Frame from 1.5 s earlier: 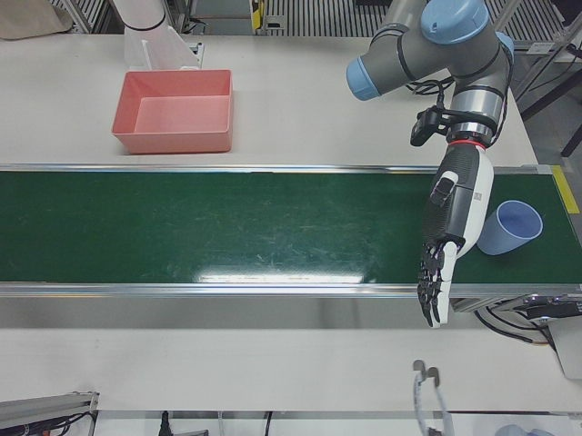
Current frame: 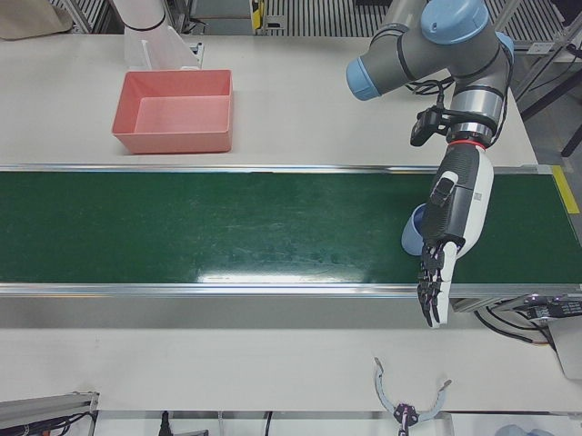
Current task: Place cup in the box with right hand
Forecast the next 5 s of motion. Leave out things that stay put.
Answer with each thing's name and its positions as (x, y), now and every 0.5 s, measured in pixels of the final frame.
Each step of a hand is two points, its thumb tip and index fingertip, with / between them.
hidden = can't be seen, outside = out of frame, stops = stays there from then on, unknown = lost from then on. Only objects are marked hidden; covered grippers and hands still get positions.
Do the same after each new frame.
blue plastic cup: (429, 229) (400, 229) (371, 228) (342, 228) (313, 228) (282, 228) (252, 227) (221, 227) (192, 227) (164, 227) (135, 227)

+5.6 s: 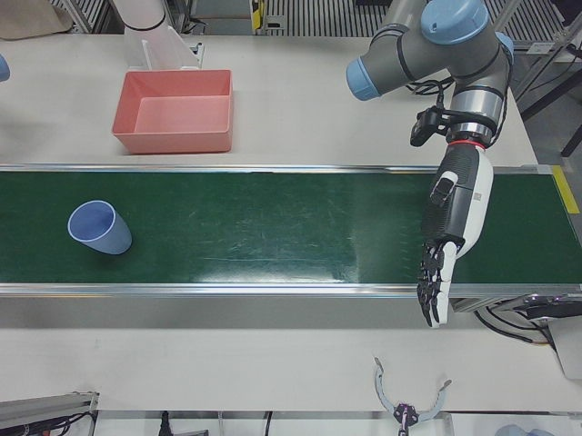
blue plastic cup: (100, 227) (70, 227) (41, 227) (14, 226) hidden hidden hidden hidden hidden hidden hidden

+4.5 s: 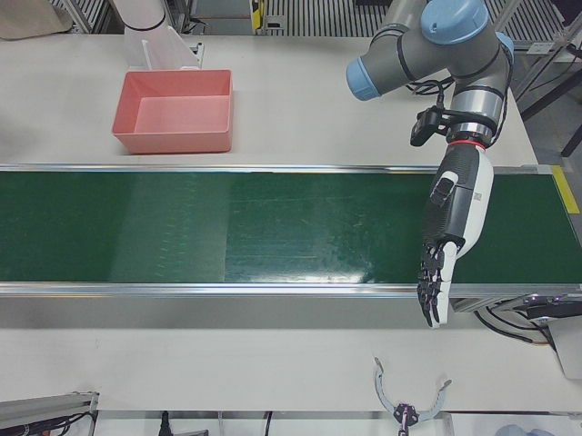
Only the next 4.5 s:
blue plastic cup: hidden hidden hidden (68, 47) (107, 69) (147, 91) (159, 101) (152, 104) (145, 105) (145, 105)
left robot hand: outside outside outside (77, 16)/(83, 59) (95, 38)/(115, 84) (113, 61)/(146, 108) (84, 56)/(124, 102) (50, 45)/(93, 88) outside outside

